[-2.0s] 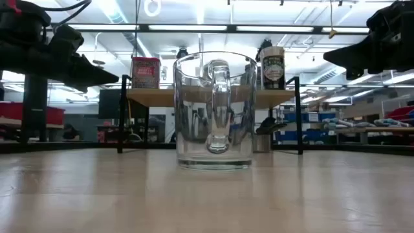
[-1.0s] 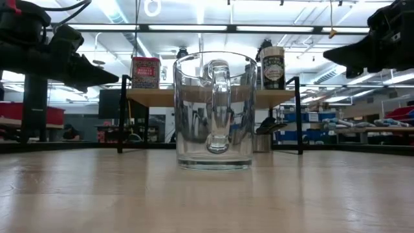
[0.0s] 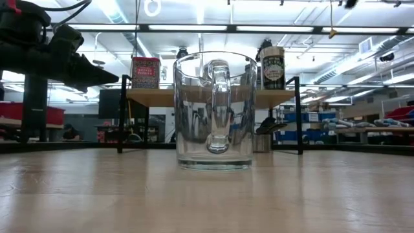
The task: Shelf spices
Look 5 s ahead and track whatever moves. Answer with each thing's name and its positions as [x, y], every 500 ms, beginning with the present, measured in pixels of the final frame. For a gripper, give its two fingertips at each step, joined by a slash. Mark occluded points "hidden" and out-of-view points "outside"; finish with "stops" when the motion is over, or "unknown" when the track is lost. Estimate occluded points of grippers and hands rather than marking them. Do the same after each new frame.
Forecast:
furikake seasoning jar with black label: [273, 69] [273, 69] [273, 69] [273, 69] [273, 69] [273, 69] [273, 68] [272, 65] [283, 18] [301, 50] [309, 101]
robot's left gripper: [118, 80]/[118, 80] [118, 79]/[118, 79] [119, 75]/[119, 75] [119, 51]/[119, 51] [119, 46]/[119, 46] [118, 48]/[117, 43] [119, 54]/[117, 48] stops
robot's right gripper: outside outside [263, 14]/[263, 14] [266, 9]/[267, 11] [267, 19]/[269, 27] [266, 47]/[269, 55] [266, 66]/[269, 71] [266, 60]/[268, 66] [281, 3]/[278, 18] [296, 43]/[291, 58] [301, 93]/[301, 101]

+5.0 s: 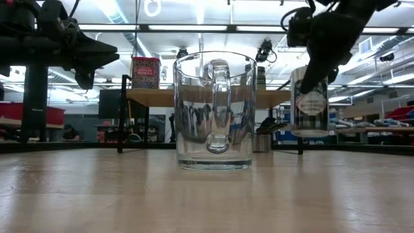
furikake seasoning jar with black label: [309, 101] [314, 121] [310, 123] stops
green oregano bottle: [258, 80] [258, 80] [258, 80] [258, 80] [258, 80] [258, 80] [258, 80] [258, 80] [259, 75] [260, 63] [256, 50]
robot's right gripper: [301, 93]/[301, 101] [304, 114]/[303, 118] [301, 116]/[300, 120] [296, 108]/[295, 114] [257, 39]/[256, 52] [253, 45]/[256, 44] [254, 53]/[258, 54] [250, 78]/[254, 80] [251, 82]/[252, 83] [256, 41]/[256, 46] [246, 12]/[242, 23]

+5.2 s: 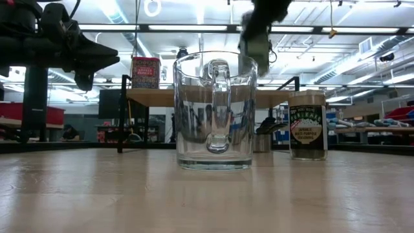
green oregano bottle: [255, 45] [261, 95] [265, 118] [265, 123] stops
robot's right gripper: [243, 43]/[239, 51] [247, 97]/[246, 101] [250, 118]/[249, 122] [251, 117]/[249, 122] [241, 103]/[240, 112] [221, 66]/[221, 72] [212, 55]/[218, 58] [209, 60]/[215, 65] [205, 77]/[213, 81] [204, 79]/[208, 81] [194, 62]/[198, 65]

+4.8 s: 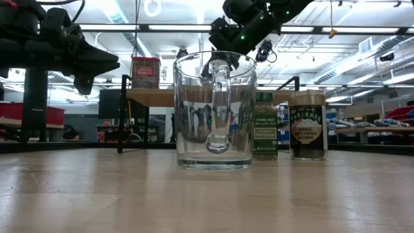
small glass spice jar with orange label: hidden [184, 35] [173, 23] [132, 74] [98, 103] [96, 117] [98, 119] [98, 137] [92, 148] stops
robot's left gripper: [119, 66]/[118, 60] [120, 60]/[118, 54] [119, 27]/[116, 20] [128, 20]/[126, 13] [134, 25]/[133, 19] [134, 23]/[132, 16] [134, 23]/[132, 16] [134, 23]/[132, 16] [134, 23]/[132, 16] [136, 33]/[133, 26] [139, 50]/[125, 36]
robot's right gripper: [201, 76]/[205, 78] [177, 21]/[181, 27] [166, 11]/[169, 19] [123, 59]/[129, 66] [87, 86]/[95, 92] [85, 102]/[94, 106] [87, 104]/[96, 108] [84, 102]/[99, 108] [80, 96]/[96, 103] [114, 17]/[124, 24] outside

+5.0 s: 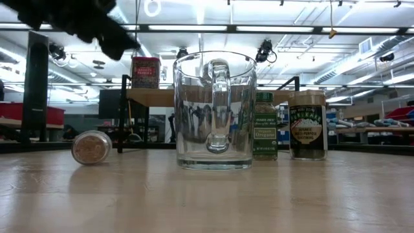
small glass spice jar with orange label: [92, 148] [92, 148] [92, 148] [95, 147] [98, 147] [122, 109] [126, 97] [109, 126] [110, 135] [111, 139] [111, 140]
robot's left gripper: [139, 50]/[125, 36] [130, 95]/[98, 100] [120, 125]/[80, 140] [110, 160]/[66, 177] [111, 157]/[87, 168] [144, 100]/[136, 107] [134, 98]/[134, 94] [116, 131]/[115, 132] [117, 140]/[119, 141] [118, 141]/[120, 141] [129, 103]/[132, 93]

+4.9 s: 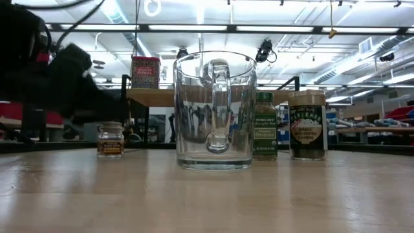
robot's left gripper: [128, 116]/[130, 108] [130, 49]/[132, 33] [156, 3]/outside outside outside [139, 14]/[143, 14] [144, 44]/[146, 44] [151, 42]/[159, 42] [145, 59]/[158, 58] [159, 56]/[167, 53] [145, 50]/[142, 45]

